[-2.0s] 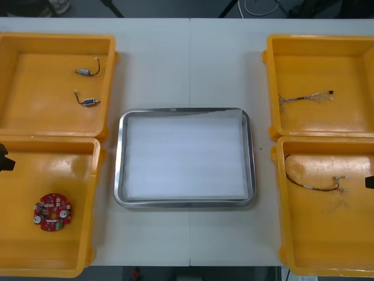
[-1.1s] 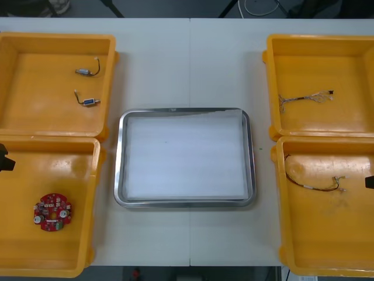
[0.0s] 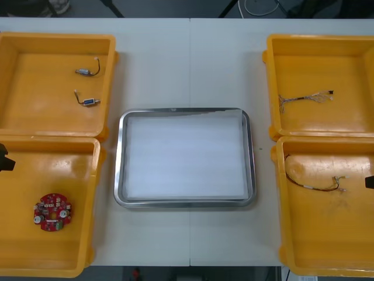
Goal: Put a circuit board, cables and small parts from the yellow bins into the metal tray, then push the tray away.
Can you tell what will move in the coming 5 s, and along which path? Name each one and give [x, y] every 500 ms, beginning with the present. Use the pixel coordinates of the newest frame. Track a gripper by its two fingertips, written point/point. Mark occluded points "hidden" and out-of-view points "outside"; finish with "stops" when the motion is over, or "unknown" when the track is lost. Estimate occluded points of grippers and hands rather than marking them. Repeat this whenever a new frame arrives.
robot's left gripper: [13, 166]/outside [13, 166]/outside [13, 166]/outside [12, 170]/outside [17, 169]/outside [21, 194]/outside [36, 213]/[16, 212] [44, 219]/[26, 218] [46, 225]/[28, 224] [49, 221]/[31, 221] [44, 217]/[37, 217]
robot's right gripper: [366, 184]/outside [366, 184]/outside [366, 184]/outside [366, 177]/outside [359, 181]/outside [334, 189]/[354, 203] [316, 180]/[328, 197] [310, 175]/[321, 191] [298, 173]/[306, 190] [299, 176]/[305, 193] [297, 176]/[302, 194]

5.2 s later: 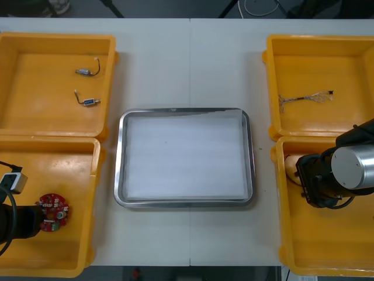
red circuit board: [51, 212] [44, 204] [37, 182] [59, 162] [98, 154] [133, 162] [149, 168] stops
red, black and yellow cable: [313, 184] [318, 182] [340, 173] [360, 161] [371, 152] [369, 155] [369, 159] [369, 159] [347, 159] [307, 158] [253, 164]
robot's left gripper: [43, 217]/[37, 217] [41, 213]/[35, 213] [22, 188]/[15, 188] [38, 154]/[31, 155] [88, 158]/[81, 157] [126, 167]/[120, 166] [142, 171]/[136, 170] [143, 174]/[137, 173] [150, 175]/[131, 172] [132, 152]/[111, 150] [97, 104]/[76, 109]
robot's right gripper: [296, 177]/[301, 194] [298, 184]/[298, 185] [330, 184]/[330, 184] [368, 160]/[369, 160] outside outside outside outside [367, 158]/[368, 157] [311, 159]/[312, 158] [259, 162]/[260, 161]

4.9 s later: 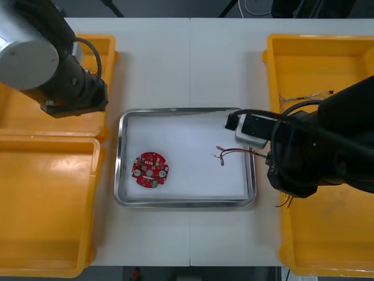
red, black and yellow cable: [263, 163] [214, 168] [208, 172] [206, 170] stops
small solenoid with wire: [87, 71] [87, 71] [87, 71] [87, 71] [87, 71] [87, 71] [82, 76] [72, 68] [82, 68] [107, 96] [132, 124]
robot's left gripper: [104, 111]/[83, 114] [79, 83]/[61, 92] [80, 64]/[65, 75] [87, 62]/[74, 73] [90, 66]/[77, 76] [88, 67]/[79, 73] [82, 73]/[79, 75] [74, 65]/[69, 68] [89, 66]/[84, 67] [122, 110]/[117, 109] [142, 123]/[137, 123]
robot's right gripper: [270, 162]/[270, 161] [220, 164]/[220, 163] [212, 173]/[212, 172] [208, 174]/[207, 158] [217, 177]/[215, 157] [248, 148]/[253, 126] [277, 109]/[295, 95] [330, 95]/[352, 88] [346, 80]/[370, 79] [327, 77]/[349, 83] [312, 59]/[327, 72]

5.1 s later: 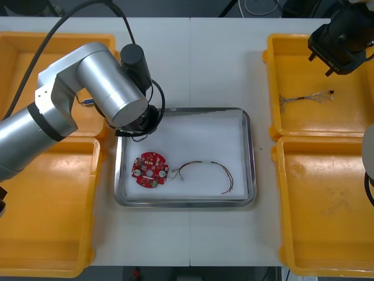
thin grey and black cable: [306, 98] [306, 98] [306, 98] [306, 99] [306, 99] [308, 95] [316, 79] [313, 73] [283, 92] [252, 111] [212, 129]
small solenoid with wire: [137, 130] [138, 133] [139, 137] stops
small solenoid with wire: [88, 101] [88, 101] [88, 101] [88, 101] [88, 101] [88, 101] [88, 101] [87, 102] [85, 105] stops
robot's left gripper: [142, 126]/[138, 125] [148, 131]/[132, 129] [152, 129]/[133, 130] [130, 106]/[110, 110] [106, 89]/[86, 97] [92, 74]/[76, 86] [85, 80]/[72, 92] [88, 87]/[75, 99] [94, 89]/[81, 101] [94, 98]/[81, 109] [93, 101]/[85, 108]
robot's right gripper: [312, 61]/[326, 74] [300, 77]/[309, 91] [294, 88]/[302, 103] [291, 89]/[298, 104] [291, 96]/[297, 109] [294, 101]/[294, 101] [309, 90]/[309, 90] [310, 68]/[311, 68] [284, 90]/[285, 90] [249, 122]/[249, 122] [208, 135]/[208, 135]

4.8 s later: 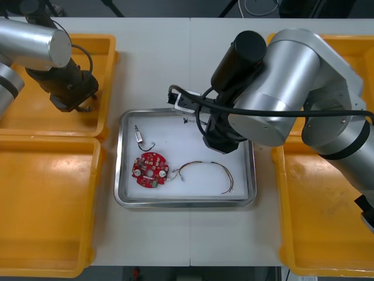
thin grey and black cable: [214, 125] [207, 136] [205, 141] stops
small solenoid with wire: [84, 108] [87, 104] [87, 101] [86, 99] [84, 98] [84, 98] [84, 98] [84, 98] [84, 98] [84, 99] [85, 101]
robot's left gripper: [95, 99]/[82, 109] [91, 104]/[91, 104] [91, 102]/[91, 102] [78, 94]/[78, 94] [56, 82]/[56, 82] [55, 79]/[51, 82] [61, 76]/[45, 88] [69, 79]/[53, 91] [92, 90]/[78, 101] [95, 99]/[82, 110] [91, 104]/[87, 107]
robot's right gripper: [214, 130]/[214, 130] [211, 137]/[211, 137] [211, 145]/[212, 140] [216, 155]/[217, 137] [216, 130]/[225, 110] [251, 133]/[268, 119] [318, 143]/[340, 137] [368, 164]/outside outside stops

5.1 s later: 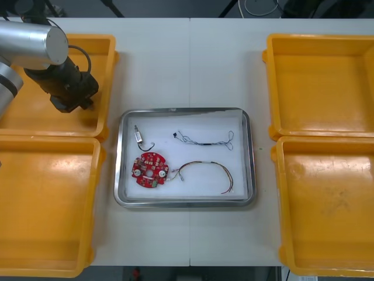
small solenoid with wire: [85, 102] [82, 100] [84, 87] [105, 88] [128, 106] [151, 123] [160, 131] stops
robot's left gripper: [91, 104]/[87, 107] [89, 102]/[85, 105] [84, 83]/[79, 85] [111, 91]/[105, 93] [155, 117]/[149, 118] [167, 132]/[161, 132] [168, 135]/[156, 135] [169, 134]/[150, 135] [150, 111]/[129, 113] [86, 103]/[64, 104] [36, 125]/[13, 125]
robot's right gripper: outside outside outside outside outside outside outside outside [342, 161]/[365, 159] [284, 155]/[302, 145] [227, 173]/[238, 153]

